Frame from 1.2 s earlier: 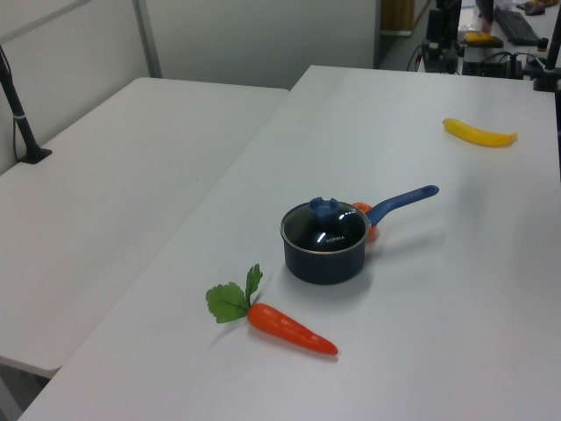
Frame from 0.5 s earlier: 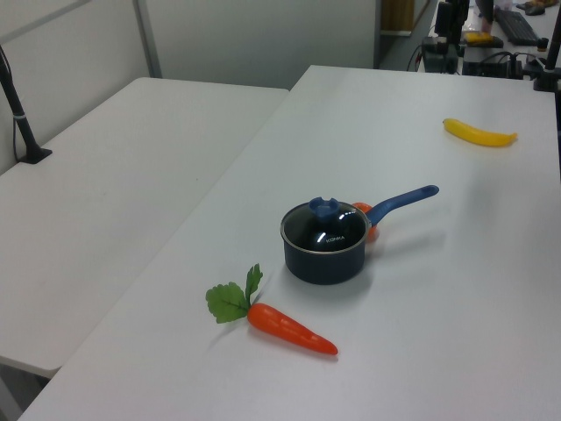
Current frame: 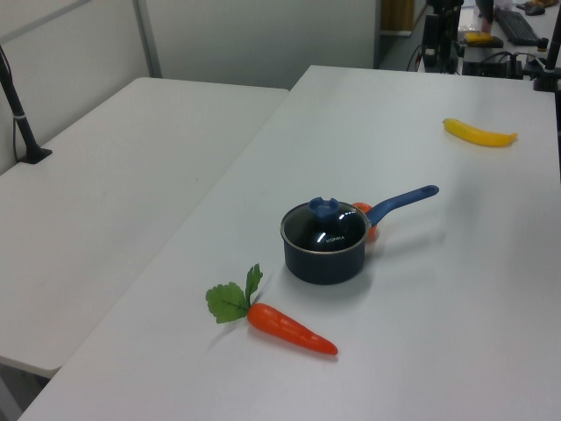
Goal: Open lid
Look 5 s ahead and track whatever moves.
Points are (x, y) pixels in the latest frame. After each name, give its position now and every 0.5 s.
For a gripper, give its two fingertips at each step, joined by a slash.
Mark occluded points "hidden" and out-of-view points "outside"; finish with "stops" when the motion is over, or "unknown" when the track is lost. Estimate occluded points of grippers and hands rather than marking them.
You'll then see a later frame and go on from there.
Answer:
glass lid with blue knob: (324, 225) (324, 225) (324, 225) (324, 225) (324, 225) (324, 225) (324, 225) (324, 225) (324, 225) (324, 226) (329, 210)
gripper: (442, 59)/(429, 67) (412, 87)/(399, 98) (387, 84)/(372, 91) (349, 93)/(337, 99) (325, 133)/(313, 142) (319, 154)/(311, 168) (322, 183)/(319, 201) (323, 197)/(321, 214) (325, 203)/(324, 218) (324, 204)/(324, 218) (329, 190)/(329, 204)

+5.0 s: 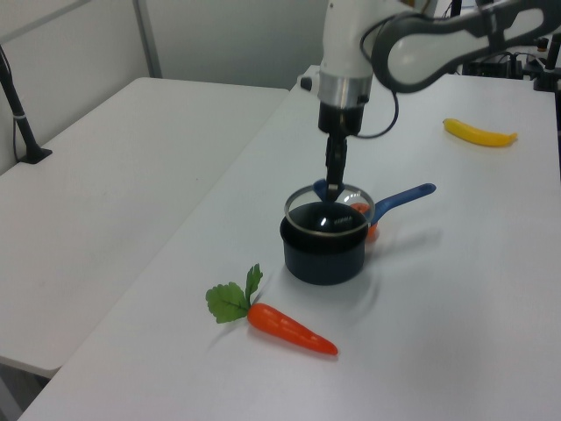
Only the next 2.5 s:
glass lid with blue knob: (330, 209) (341, 172) (347, 159) (336, 178) (336, 183) (336, 183)
gripper: (330, 186)/(330, 200) (343, 149)/(340, 160) (349, 141)/(342, 150) (341, 162)/(332, 171) (341, 166)/(331, 176) (357, 139)/(341, 153)

